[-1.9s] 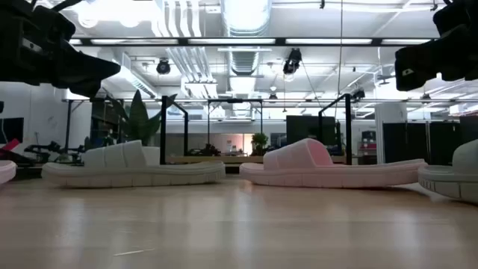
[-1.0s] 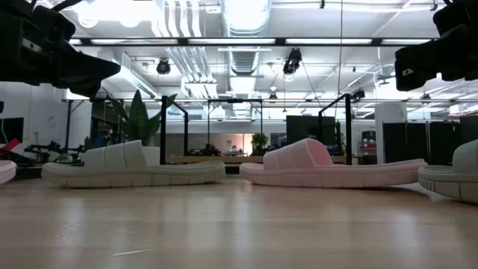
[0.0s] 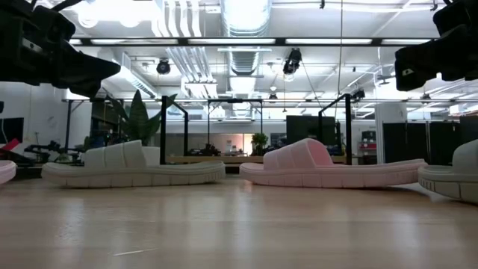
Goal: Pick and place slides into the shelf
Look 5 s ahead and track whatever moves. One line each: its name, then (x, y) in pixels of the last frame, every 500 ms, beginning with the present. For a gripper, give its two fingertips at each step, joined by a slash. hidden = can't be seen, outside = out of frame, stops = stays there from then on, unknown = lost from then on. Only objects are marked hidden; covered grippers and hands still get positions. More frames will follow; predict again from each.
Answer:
pink slide sandal: (332, 167) (332, 167) (332, 167) (332, 167) (332, 167) (332, 167) (332, 167) (332, 167) (332, 167) (331, 166) (325, 159)
robot's left gripper: (116, 74)/(115, 74) (116, 75)/(115, 74) (116, 75)/(115, 74) (116, 74)/(116, 74) (122, 51)/(121, 51) (126, 43)/(124, 42) (130, 39)/(128, 31) (134, 45)/(131, 37) (135, 47)/(132, 39) stops
robot's right gripper: (398, 55)/(397, 55) (397, 55)/(397, 55) (398, 55)/(397, 55) (397, 53)/(397, 53) (375, 56)/(373, 57) (360, 42)/(354, 44) (336, 69)/(327, 66) (334, 106)/(322, 102) (322, 143)/(311, 136) (313, 153)/(304, 145) (306, 146)/(306, 145)

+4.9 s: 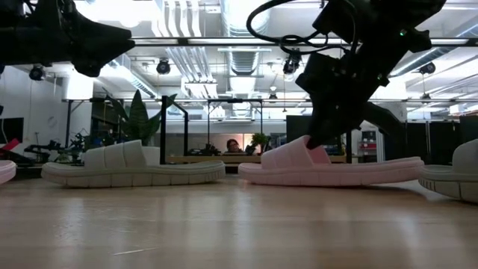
pink slide sandal: (329, 164) (308, 136) (278, 86) (285, 90) (297, 115) (305, 130) (311, 138) (313, 141) stops
robot's right gripper: (307, 146)/(306, 145) (285, 117)/(285, 117) (268, 66)/(268, 65) (287, 80)/(287, 80) (298, 103)/(298, 103) (302, 117)/(302, 117) (309, 122)/(309, 121) (311, 128)/(311, 127) (312, 132)/(312, 131) (311, 134)/(311, 133) (313, 138)/(313, 131)

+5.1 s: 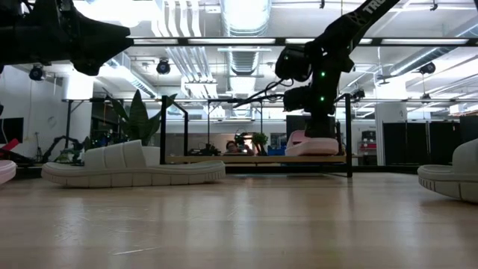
robot's left gripper: (134, 46)/(131, 39) (134, 46)/(131, 39) (134, 47)/(131, 40) (134, 48)/(131, 40) (134, 48)/(131, 40) (136, 65)/(133, 55) (88, 80)/(80, 58) outside outside outside outside
robot's right gripper: (312, 138)/(313, 131) (310, 132)/(310, 125) (292, 104)/(293, 99) (292, 49)/(290, 53) (308, 12)/(304, 16) (312, 30)/(307, 32) (314, 34)/(309, 37) (314, 34)/(309, 36) (313, 36)/(309, 38) stops

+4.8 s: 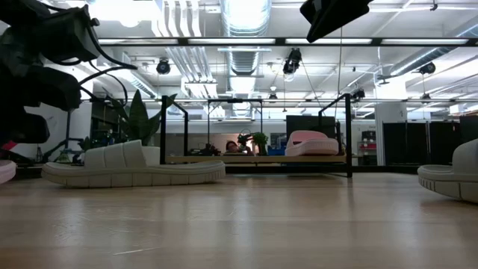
pink slide sandal: (4, 172) hidden hidden hidden (11, 71) (79, 61) (192, 45) (216, 44) (235, 34) (245, 23) (254, 26)
robot's left gripper: outside outside outside outside outside (99, 34)/(99, 34) (156, 14)/(156, 14) (187, 14)/(187, 14) (203, 8)/(203, 8) outside outside
robot's right gripper: (314, 38)/(310, 40) (317, 44)/(313, 46) (320, 51)/(316, 52) (320, 51)/(316, 52) (314, 52)/(311, 52) (298, 27)/(296, 29) (275, 2)/(274, 3) (279, 6)/(276, 13) (283, 19)/(281, 23) (284, 24)/(283, 27) (290, 32)/(290, 32)

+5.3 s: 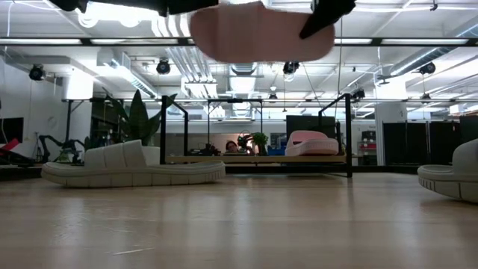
pink slide sandal: (262, 34) (272, 42) (275, 42) (277, 41) (271, 37) (257, 45) (243, 52) (246, 38) (249, 25) (251, 22) (254, 20)
robot's left gripper: outside (218, 7)/(218, 24) (230, 12)/(229, 31) (240, 16)/(241, 31) (235, 16)/(235, 16) (220, 34)/(220, 34) (213, 36)/(213, 36) (215, 29)/(215, 29) (222, 26)/(222, 26) (226, 21)/(226, 21) (226, 14)/(226, 14)
robot's right gripper: (302, 40)/(301, 41) (311, 40)/(311, 43) (313, 40)/(313, 44) (315, 39)/(315, 42) (306, 32)/(306, 39) (295, 19)/(295, 26) outside (283, 27)/(278, 17) (285, 28)/(280, 17) (289, 30)/(285, 20) (291, 29)/(286, 18)

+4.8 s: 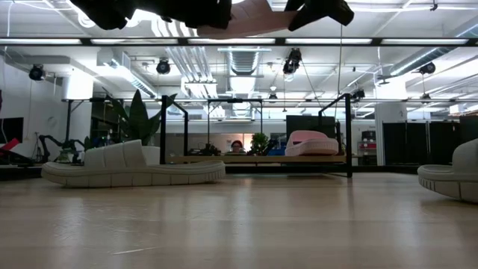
pink slide sandal: (252, 20) (257, 19) (260, 20) (263, 22) (264, 25) (262, 27) (240, 39) (227, 46) (245, 40) (254, 13) (256, 7)
robot's left gripper: (225, 18)/(225, 18) (230, 13)/(231, 13) (231, 16)/(233, 17) (231, 8)/(238, 14) (236, 8)/(239, 14) (232, 16)/(232, 16) (223, 21)/(223, 21) (212, 29)/(212, 29) (225, 25)/(225, 25) outside outside
robot's right gripper: (290, 30)/(285, 20) (291, 27)/(288, 16) (290, 20)/(289, 17) (297, 16)/(296, 15) (292, 24)/(291, 23) (291, 24)/(290, 22) (294, 23)/(293, 19) (297, 18)/(296, 15) (302, 19)/(300, 16) outside outside

